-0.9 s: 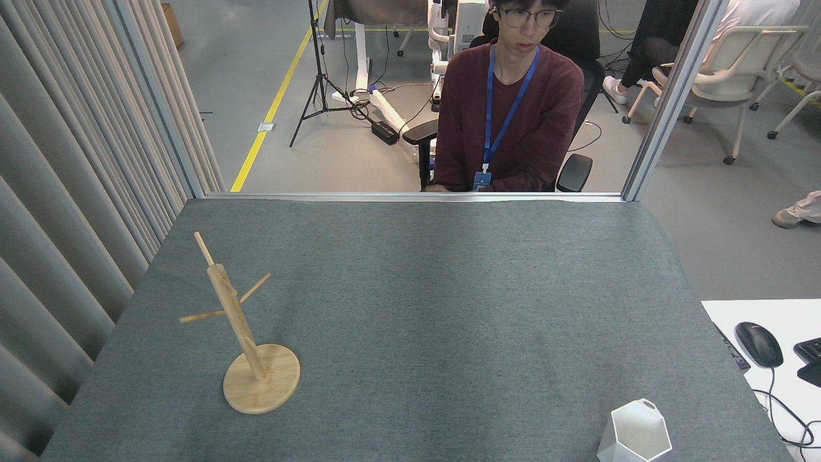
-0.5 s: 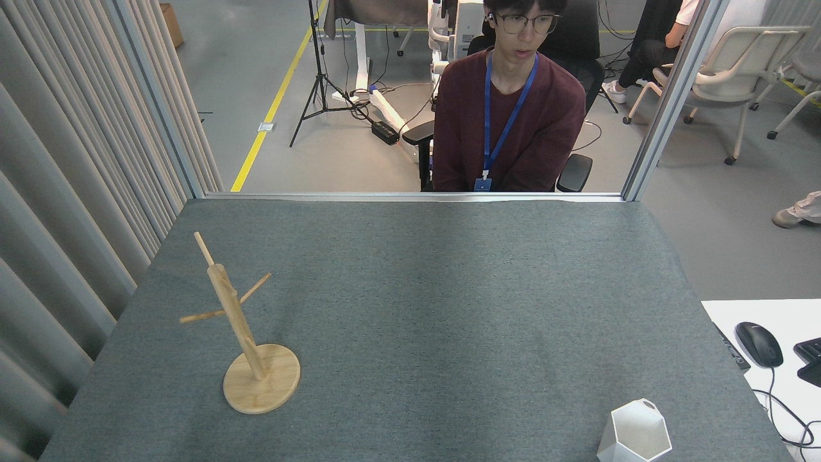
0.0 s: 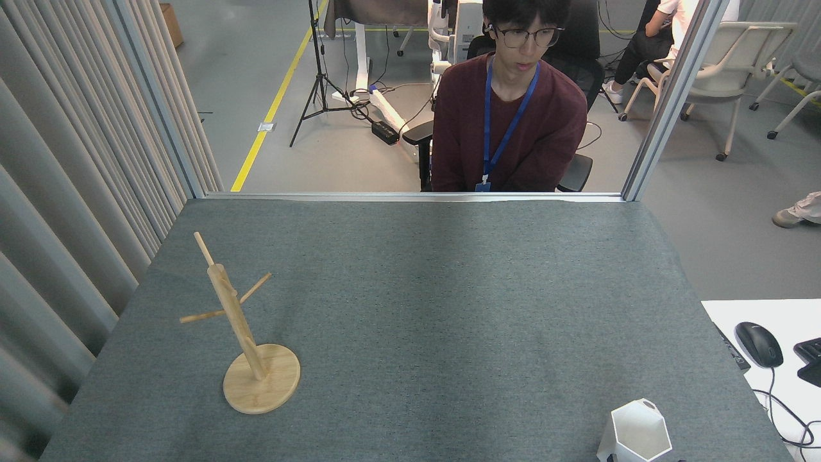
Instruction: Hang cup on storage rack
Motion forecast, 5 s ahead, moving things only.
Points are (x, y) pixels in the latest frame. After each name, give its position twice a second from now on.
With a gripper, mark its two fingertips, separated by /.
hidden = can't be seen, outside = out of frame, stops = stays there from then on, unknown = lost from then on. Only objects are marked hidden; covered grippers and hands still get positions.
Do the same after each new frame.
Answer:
white hexagonal cup: (634, 436) (634, 436) (635, 435) (625, 400) (554, 340) (450, 341) (426, 366) (411, 392) (399, 395) (400, 395) (395, 401)
robot's left gripper: outside outside outside outside (303, 384)/(354, 411) (356, 379)/(402, 417) (395, 377)/(441, 418) (395, 377)/(441, 418) (410, 378)/(430, 396) (409, 376)/(428, 393) (406, 383)/(426, 400)
robot's right gripper: (675, 458)/(612, 454) (670, 441)/(609, 438) (667, 434)/(607, 430) (651, 414)/(619, 411) (553, 320)/(518, 324) (459, 332)/(424, 342) (436, 357)/(401, 371) (418, 383)/(383, 400) (409, 388)/(373, 406) (427, 388)/(366, 420) (528, 344)/(465, 354)

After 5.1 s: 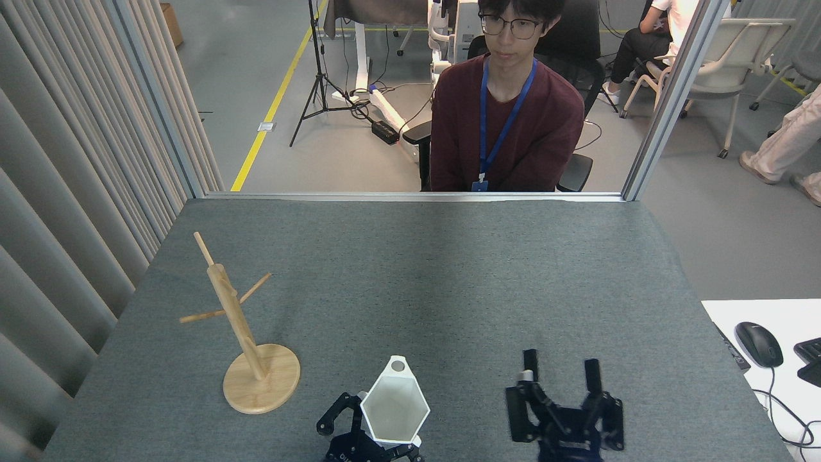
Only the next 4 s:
white hexagonal cup: (394, 403) (230, 398) (149, 394) (189, 366) (170, 363) (183, 346) (200, 345) (216, 350) (219, 350)
robot's left gripper: (400, 386)/(420, 401) (232, 380)/(260, 383) (140, 374)/(171, 377) (176, 351)/(205, 356) (154, 348)/(185, 352) (169, 329)/(198, 335) (171, 333)/(230, 348) (169, 358)/(228, 373) (103, 442)/(171, 441)
robot's right gripper: (590, 358)/(533, 351) (684, 457)/(620, 445) (685, 458)/(621, 446) (684, 457)/(621, 446) (683, 456)/(619, 445) (681, 457)/(618, 445) (678, 457)/(615, 445) (673, 454)/(611, 441) (634, 442)/(571, 440)

